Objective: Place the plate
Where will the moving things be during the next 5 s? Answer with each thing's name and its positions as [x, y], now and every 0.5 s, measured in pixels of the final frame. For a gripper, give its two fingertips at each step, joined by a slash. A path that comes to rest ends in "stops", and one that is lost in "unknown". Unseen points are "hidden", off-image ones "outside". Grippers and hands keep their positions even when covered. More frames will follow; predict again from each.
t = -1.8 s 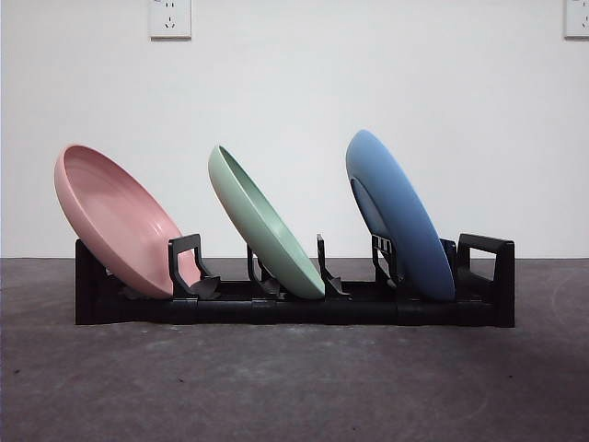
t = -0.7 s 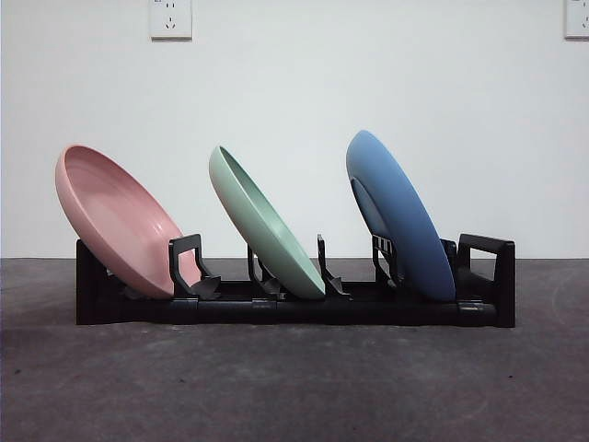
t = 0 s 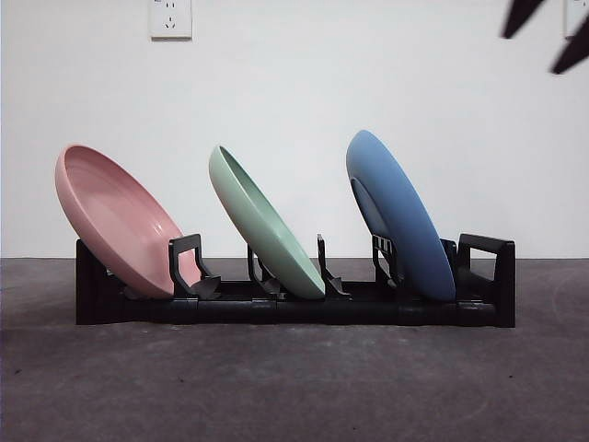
blue plate: [400, 215] [400, 215] [400, 215] [401, 216] [390, 199] [395, 88] [477, 22] [455, 80] [335, 224] [291, 321] [278, 368]
right gripper: [505, 38]/[554, 73] [389, 83]/[429, 109] [345, 126]/[376, 138] [350, 143]/[366, 145] [344, 132]/[354, 131] outside outside [411, 16]/[425, 6] [267, 194]/[286, 182] [227, 357]/[243, 339] [166, 316]/[209, 303]

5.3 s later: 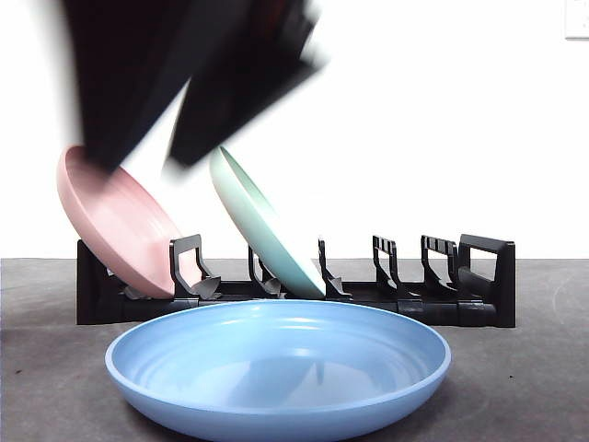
pink plate: [127, 222] [127, 222] [127, 222] [127, 222] [127, 222] [123, 216] [110, 196] [100, 157] [81, 134] [59, 109] [47, 109]
left gripper: outside outside outside [26, 83]/[79, 65] [50, 151]/[97, 144] [59, 158]/[90, 153] [51, 137]/[61, 138] [33, 105]/[41, 108] [12, 81]/[17, 84] outside outside
right gripper: [101, 170]/[179, 166] [420, 108]/[452, 108] [568, 26]/[587, 35] [569, 33]/[587, 42] [561, 30]/[587, 38] stops

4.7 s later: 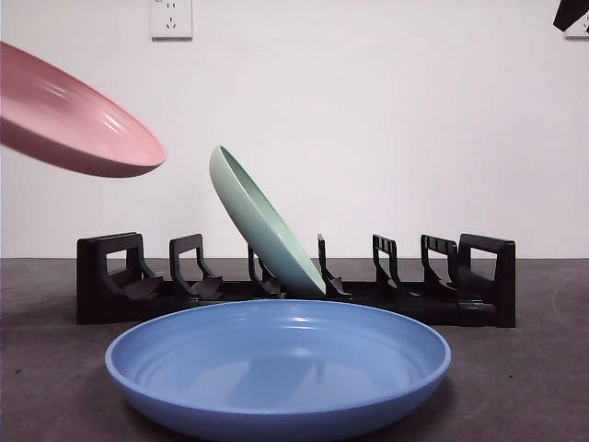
pink plate: [50, 105] [45, 114] [81, 184] [140, 228] [224, 304] [251, 330] [273, 350] stops
left gripper: outside outside outside outside [72, 271]/[89, 269] [74, 273]/[120, 259] [75, 274]/[144, 251] outside outside outside outside
right gripper: [558, 29]/[587, 35] [558, 29]/[587, 35] [558, 29]/[587, 35] [551, 27]/[585, 35] [553, 28]/[586, 36] [550, 27]/[583, 35] [538, 29]/[572, 39] [452, 42]/[486, 59] [250, 62]/[288, 83] [189, 125]/[229, 136] [197, 166]/[230, 168]

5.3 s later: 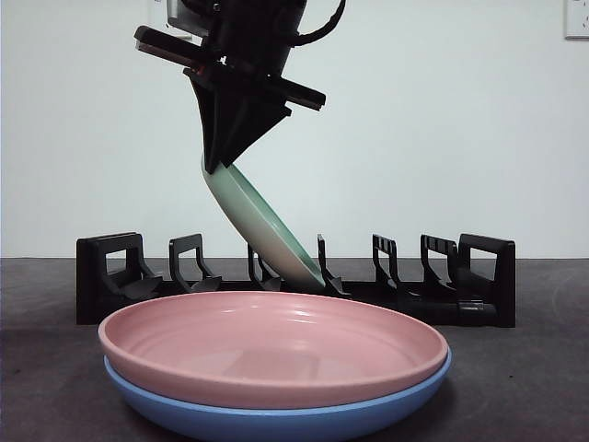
green plate: [261, 222] [260, 153] [284, 93] [318, 135] [311, 245] [300, 325] [277, 333] stops
right gripper: [210, 174]/[225, 168] [211, 90]/[224, 85] [226, 22]/[238, 17] [253, 82]/[267, 72] [272, 237]/[287, 221] [289, 364]/[304, 342] [233, 254]/[266, 236] [304, 104]/[350, 94] [524, 122]/[557, 115] [530, 114]/[539, 112] [530, 113]/[539, 111]

